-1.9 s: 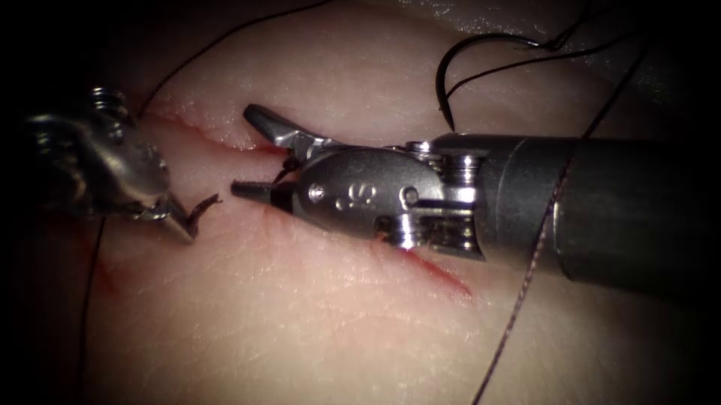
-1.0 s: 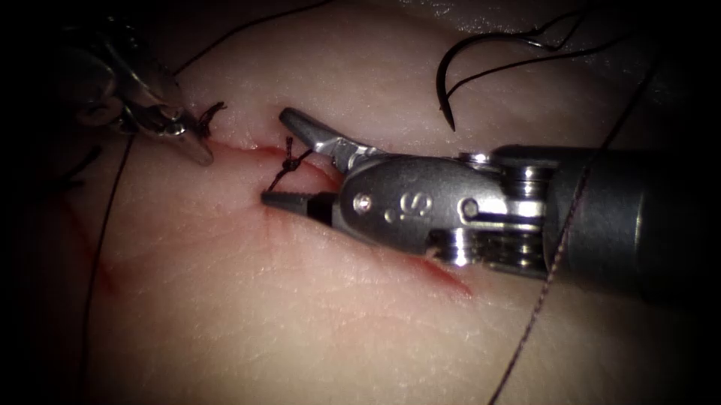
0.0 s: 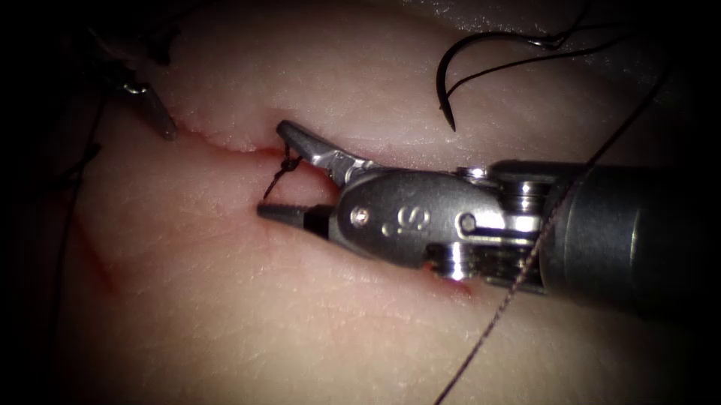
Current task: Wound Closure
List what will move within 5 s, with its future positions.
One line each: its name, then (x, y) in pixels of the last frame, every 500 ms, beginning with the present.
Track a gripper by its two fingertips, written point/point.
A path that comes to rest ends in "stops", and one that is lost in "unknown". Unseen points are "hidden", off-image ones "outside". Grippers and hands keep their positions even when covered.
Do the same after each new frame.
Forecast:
curved suture needle: (473, 53) (473, 53) (473, 53) (473, 53) (473, 53) (473, 53) (473, 53) (473, 53) (473, 53) (464, 51) (456, 50)
frayed black thread scrap: (164, 43) (191, 83) (223, 123) (219, 151) (224, 175) stops
left gripper: (158, 51)/(171, 137) (184, 74)/(126, 175) (217, 97)/(180, 141) (214, 141)/(184, 191) (224, 202)/(191, 231) (126, 56)/(125, 147) (370, 42)/(373, 68) (399, 27)/(425, 81) (415, 16)/(460, 93) (426, 30)/(463, 94) (449, 46)/(472, 89)
right gripper: (279, 126)/(258, 209) (278, 127)/(256, 211) (275, 127)/(252, 210) (276, 125)/(251, 208) (282, 121)/(256, 206) (294, 110)/(266, 198) (424, 107)/(401, 191) outside outside outside outside

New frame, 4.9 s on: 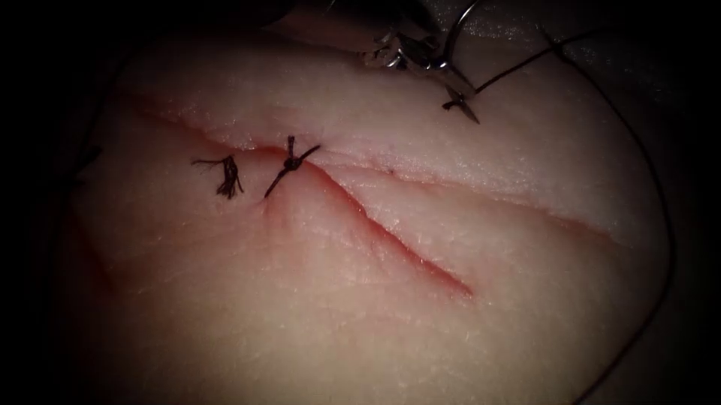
curved suture needle: (455, 47) (460, 63) (421, 23) (415, 32) (395, 54) (375, 76) (355, 99) (375, 88) (387, 89) stops
long black suture thread: (140, 47) (180, 61) (180, 58) (169, 62) stops
left gripper: (445, 43)/(472, 93) (465, 60)/(471, 71) (434, 17)/(437, 27) (436, 25)/(439, 34) (410, 48)/(414, 59) (384, 71)/(388, 84) (358, 94)/(363, 109) (386, 79)/(390, 93) (399, 85)/(403, 97) stops
right gripper: outside outside outside (549, 128)/(541, 146) (537, 99)/(522, 134) (526, 69)/(503, 122) (515, 39)/(484, 110) (484, 47)/(458, 97) (456, 26)/(429, 81) (418, 11)/(392, 72) (396, 25)/(384, 54)

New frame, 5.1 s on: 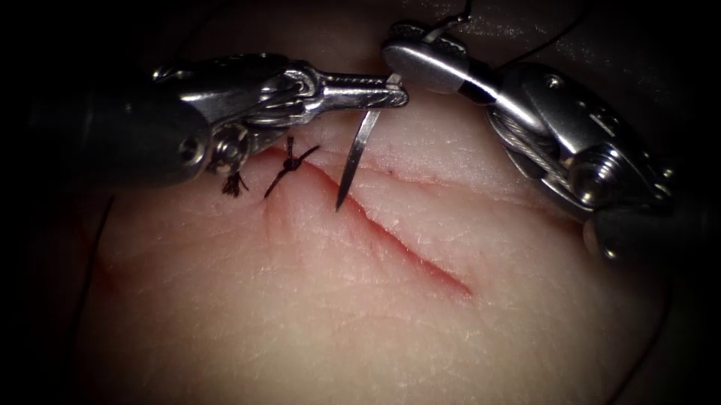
curved suture needle: (389, 94) (416, 109) (418, 113) (412, 112) (396, 105) (379, 96) (364, 91) (358, 90) (353, 102) (333, 148) (324, 176)
long black suture thread: (175, 62) (175, 62) (175, 62) (175, 62) (177, 59) (187, 56) (199, 59) (203, 62) (207, 71) (213, 91) (231, 98)
frayed black thread scrap: (230, 177) (229, 174) (229, 174) (229, 174) (230, 175) (233, 178) (236, 182) (234, 181) (234, 180) (240, 183) (244, 188)
left gripper: (402, 87)/(407, 100) (335, 55)/(362, 118) (320, 121)/(332, 156) (305, 174)/(308, 189) (302, 204)/(305, 215) (306, 226)/(308, 236) (306, 234)/(308, 243) (302, 234)/(305, 244) (302, 233)/(304, 243) (298, 233)/(301, 244) (294, 233)/(296, 245)
right gripper: (392, 29)/(384, 51) (422, 47)/(413, 69) (427, 40)/(415, 62) (420, 35)/(408, 59) (400, 31)/(389, 57) (379, 29)/(368, 56) (359, 33)/(349, 60) (350, 34)/(341, 61) (342, 50)/(334, 75) (326, 106)/(321, 128) (322, 137)/(316, 158)

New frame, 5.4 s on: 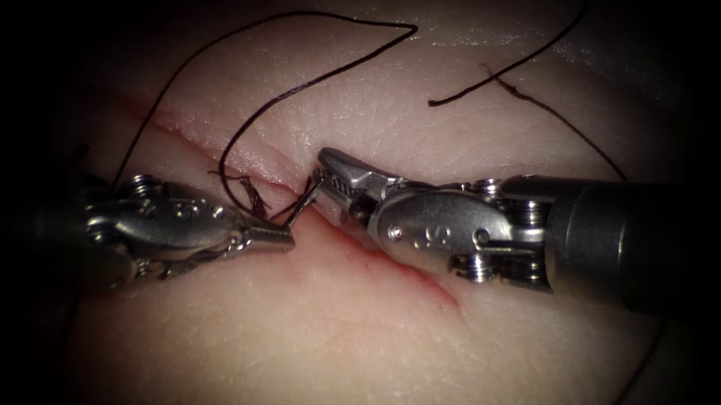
curved suture needle: (320, 194) (311, 202) (312, 211) (319, 215) (313, 222) (316, 225) (331, 220) (329, 218) (320, 232) (311, 246) (306, 251)
long black suture thread: (248, 101) (237, 107) (239, 115) (248, 119) (256, 132) (263, 134) (268, 123) (268, 119) (264, 137) (260, 155) (257, 165)
left gripper: (291, 234)/(293, 245) (287, 234)/(290, 244) (286, 232)/(288, 242) (285, 232)/(288, 242) (286, 231)/(288, 241) (285, 231)/(287, 241) (283, 233)/(284, 242) (282, 232)/(283, 242) (278, 231)/(280, 241) stops
right gripper: (321, 154)/(314, 175) (309, 163)/(304, 186) (309, 173)/(305, 194) (316, 178)/(310, 201) (310, 184)/(303, 207) (314, 186)/(307, 209) (333, 185)/(324, 206) (335, 181)/(324, 204) (323, 194)/(315, 216) (312, 206)/(306, 229) (306, 210)/(300, 236)

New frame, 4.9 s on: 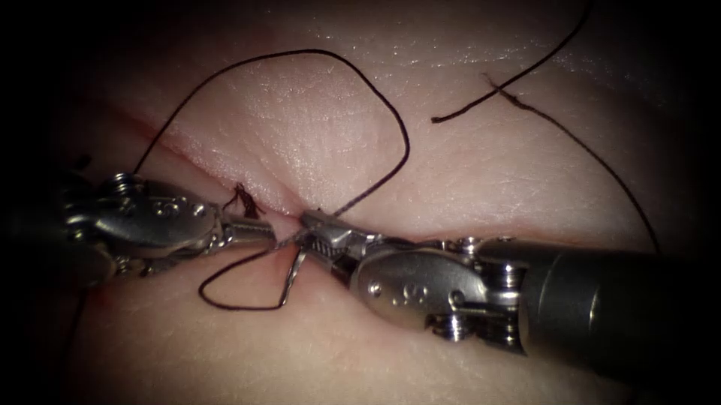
curved suture needle: (304, 256) (314, 228) (324, 200) (331, 177) (329, 172) (325, 174) (319, 180) (320, 167) (319, 157) (316, 149) (319, 150)
long black suture thread: (257, 169) (257, 148) (257, 128) (256, 111) (250, 109) (249, 113) (252, 120) (249, 112) (237, 97) (223, 80) (227, 79)
frayed black thread scrap: (243, 200) (237, 189) (230, 179) stops
left gripper: (272, 230)/(274, 241) (279, 228)/(281, 238) (287, 225)/(289, 236) (292, 224)/(295, 234) (290, 225)/(293, 235) (290, 225)/(292, 235) (290, 225)/(292, 235) (290, 226)/(292, 236) (290, 227)/(292, 237) (291, 227)/(293, 238) (308, 228)/(310, 239)
right gripper: (303, 216)/(299, 239) (320, 186)/(304, 225) (336, 157)/(310, 211) (348, 130)/(314, 198) (339, 116)/(313, 185) (339, 106)/(317, 175) (346, 98)/(325, 168) (342, 86)/(319, 160) (330, 93)/(313, 148) (315, 105)/(307, 134) (317, 110)/(310, 134)

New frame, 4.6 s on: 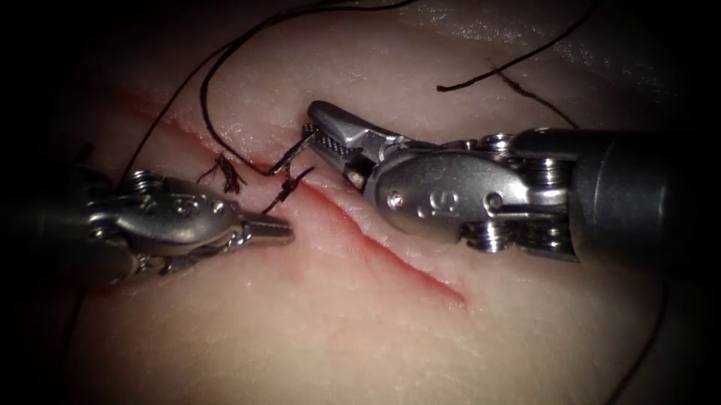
curved suture needle: (315, 147) (320, 151) (325, 155) (323, 158) (336, 160) (334, 166) (327, 177) (319, 186) (308, 191) (300, 198) (283, 210)
long black suture thread: (220, 77) (228, 79) (237, 82) (235, 83) (268, 66) (282, 62) (288, 68) (289, 75) (286, 80) (282, 83) (276, 83)
frayed black thread scrap: (225, 173) (228, 174) (231, 175) (223, 183) (215, 188) (203, 193) (192, 199) (184, 204) (180, 209) (178, 214) (178, 220)
left gripper: (291, 227)/(293, 239) (313, 229)/(315, 240) (335, 230)/(337, 241) (310, 252)/(311, 261) (295, 260)/(296, 269) (278, 265)/(279, 273) (260, 269)/(260, 277) (245, 273)/(245, 282) (234, 277)/(234, 286) (229, 284)/(229, 293) (221, 290)/(220, 299)
right gripper: (312, 107)/(305, 132) (318, 110)/(311, 135) (324, 114)/(318, 138) (320, 116)/(314, 140) (331, 115)/(323, 139) (333, 117)/(321, 137) (328, 128)/(313, 145) (321, 139)/(305, 154) (311, 149)/(295, 160) (299, 159)/(284, 170) (277, 184)/(263, 193)

